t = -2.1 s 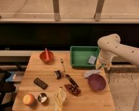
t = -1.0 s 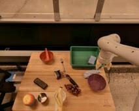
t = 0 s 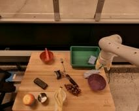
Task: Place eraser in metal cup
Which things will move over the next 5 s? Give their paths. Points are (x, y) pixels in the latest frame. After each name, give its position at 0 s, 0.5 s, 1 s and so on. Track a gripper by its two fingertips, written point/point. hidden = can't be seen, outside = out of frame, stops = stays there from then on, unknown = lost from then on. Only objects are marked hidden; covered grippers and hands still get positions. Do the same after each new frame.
robot's right gripper: (97, 69)/(110, 69) (91, 66)/(103, 66) (77, 63)/(88, 60) (58, 68)/(68, 61) (55, 70)/(65, 62) (52, 70)/(61, 62) (40, 71)/(48, 63) (35, 77)/(43, 69) (35, 78)/(43, 69) (33, 81)/(41, 72) (35, 83)/(42, 75)

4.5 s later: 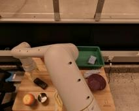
black eraser: (41, 84) (41, 84) (41, 84) (41, 84) (40, 84) (40, 82) (40, 77) (40, 76) (41, 78) (40, 83) (38, 89)
robot's right gripper: (33, 81)/(41, 72) (35, 83)/(42, 75) (35, 85)/(43, 77) (34, 87)/(41, 80) (36, 84)/(38, 82) (38, 81)/(39, 80) (37, 74)/(38, 73) (37, 72)/(38, 72) (38, 74)/(39, 73) (38, 79)/(38, 78) (35, 84)/(36, 83)

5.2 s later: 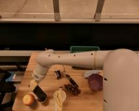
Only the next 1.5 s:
robot's right gripper: (35, 86)/(36, 85) (35, 89)/(36, 89) (35, 93)/(39, 87) (33, 95)/(42, 83)

